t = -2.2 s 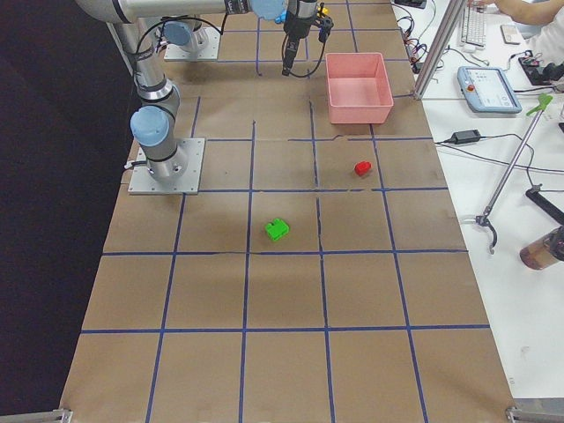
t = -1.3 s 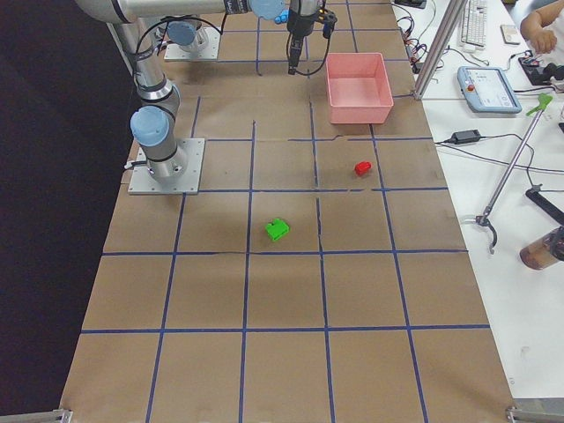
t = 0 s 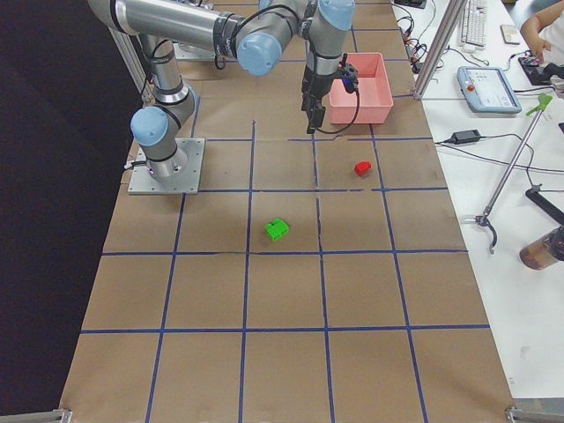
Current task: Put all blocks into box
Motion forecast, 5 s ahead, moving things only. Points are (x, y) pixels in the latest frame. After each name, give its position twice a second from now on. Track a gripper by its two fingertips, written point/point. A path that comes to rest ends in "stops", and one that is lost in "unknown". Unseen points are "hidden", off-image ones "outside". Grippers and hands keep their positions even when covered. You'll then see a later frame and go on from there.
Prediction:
blue block: hidden (281, 17) (281, 17) (281, 17) (286, 13) (293, 8) (312, 13) (334, 35) (356, 57) (352, 70) (348, 83)
robot's left gripper: outside (284, 5)/(290, 14) (281, 13)/(287, 23) (279, 15)/(284, 25) (280, 16)/(284, 24) (290, 11)/(293, 17) (316, 9)/(317, 16) (348, 27)/(347, 35) (355, 56)/(354, 65) (353, 61)/(352, 72) (353, 33)/(353, 47)
robot's right gripper: (306, 109)/(310, 130) (293, 141)/(307, 164) (273, 173)/(291, 197) (276, 196)/(293, 217) (281, 210)/(296, 230) (275, 210)/(290, 231) (274, 212)/(289, 233) (275, 217)/(290, 237) (269, 217)/(284, 236) (268, 219)/(283, 237) (269, 222)/(281, 237)

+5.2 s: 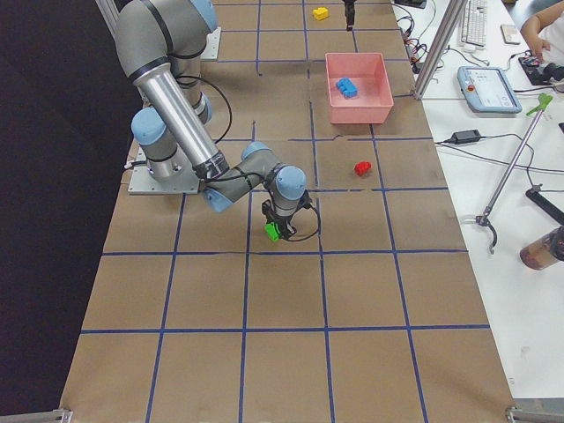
green block: (275, 230) (287, 223) (304, 198) (332, 138) (360, 78) (360, 89) (360, 96) hidden hidden hidden hidden
robot's left gripper: (348, 20)/(350, 33) outside/(332, 9) outside/(330, 9) (318, 9)/(326, 18) (318, 13)/(324, 20) (319, 11)/(325, 17) (333, 9)/(337, 15) (352, 25)/(353, 32) (356, 55)/(356, 64) (354, 56)/(352, 68) (341, 36)/(339, 49)
robot's right gripper: (270, 224)/(280, 237) (273, 227)/(284, 240) (302, 196)/(313, 209) (339, 126)/(349, 138) (357, 76)/(364, 86) (360, 83)/(365, 94) (358, 90)/(362, 103) (363, 77)/(368, 94) (374, 95)/(379, 114) (374, 125)/(384, 144) (366, 151)/(379, 169)

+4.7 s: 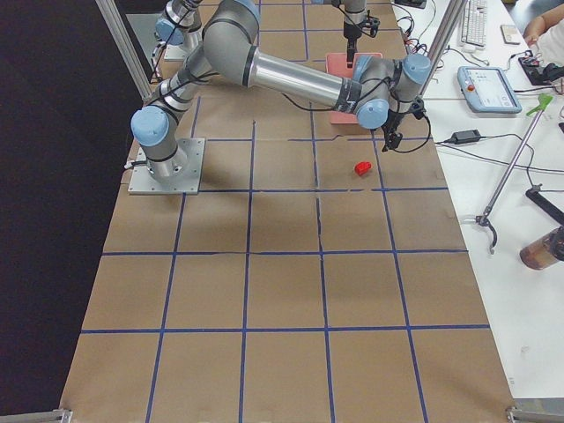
red block: (362, 167) (362, 167) (362, 167) (368, 159) (372, 140) (367, 110) (362, 80) (357, 88) (354, 93) stops
robot's left gripper: (350, 52)/(349, 65) (336, 25)/(335, 37) outside/(320, 10) outside outside stops
robot's right gripper: (372, 137)/(384, 155) (362, 156)/(375, 173) (357, 164)/(367, 176) (363, 166)/(368, 172) (373, 141)/(378, 147) (371, 94)/(374, 101) (359, 82)/(360, 88) (356, 78)/(358, 92) (359, 72)/(362, 88) (351, 72)/(354, 90) (313, 65)/(314, 82)

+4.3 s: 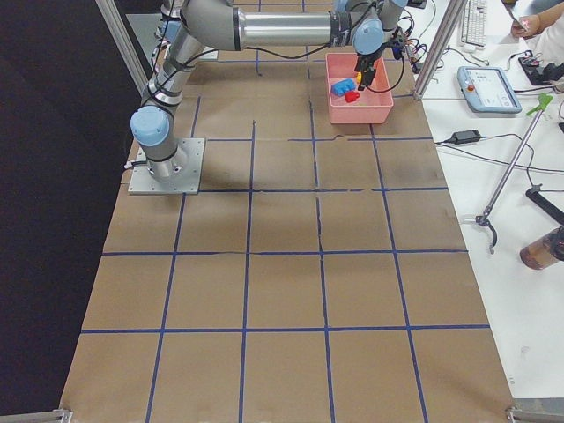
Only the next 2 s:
robot's right gripper: (357, 73)/(360, 90) (324, 65)/(325, 82) (308, 65)/(309, 82) (306, 59)/(307, 76) (305, 56)/(306, 74)

